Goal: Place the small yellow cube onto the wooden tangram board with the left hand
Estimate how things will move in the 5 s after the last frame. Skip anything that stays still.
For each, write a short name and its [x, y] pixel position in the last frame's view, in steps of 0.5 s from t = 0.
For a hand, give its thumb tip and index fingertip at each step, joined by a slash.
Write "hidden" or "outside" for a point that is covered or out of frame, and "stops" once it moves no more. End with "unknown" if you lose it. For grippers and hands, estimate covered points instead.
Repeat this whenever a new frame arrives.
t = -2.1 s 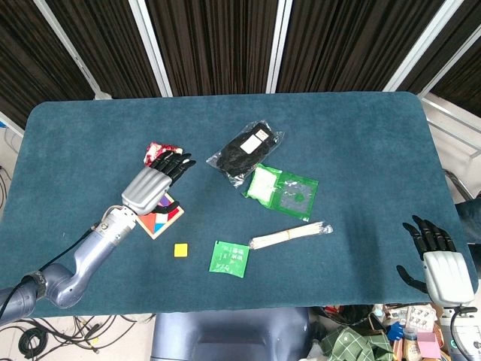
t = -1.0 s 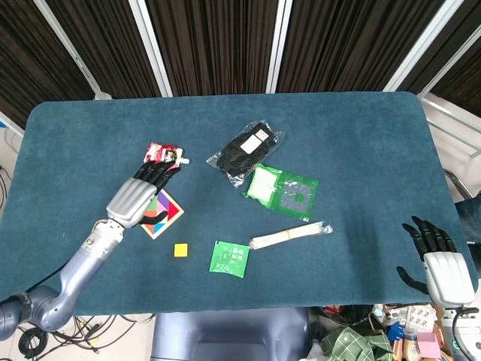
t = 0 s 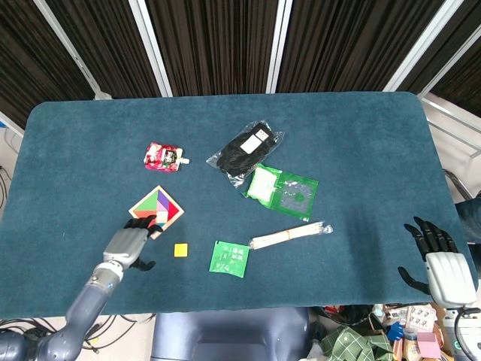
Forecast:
small yellow block: [180, 250] [180, 250] [180, 250] [180, 250] [180, 250] [180, 250] [181, 250] [178, 238] [168, 221] [156, 209] [161, 214]
left robot hand: [154, 263]/[162, 230] [170, 260]/[178, 236] [177, 258]/[182, 238] [177, 259]/[182, 241] [179, 260]/[184, 242] [179, 260]/[184, 242] [177, 258]/[183, 242] [174, 247]/[180, 230] [165, 229]/[170, 213] [154, 217]/[157, 201] [159, 222]/[162, 207]

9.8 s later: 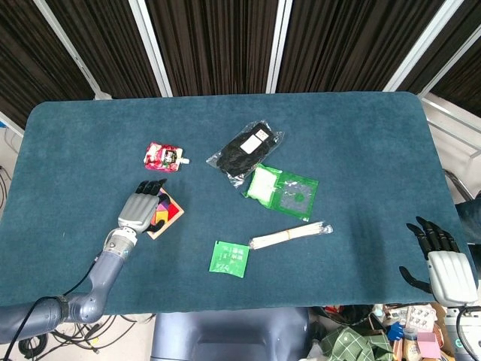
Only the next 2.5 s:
left robot hand: [163, 221]/[169, 203] [165, 226]/[174, 216] [161, 226]/[168, 217] [157, 227]/[165, 218] [156, 218]/[166, 178] [77, 228]/[76, 180]

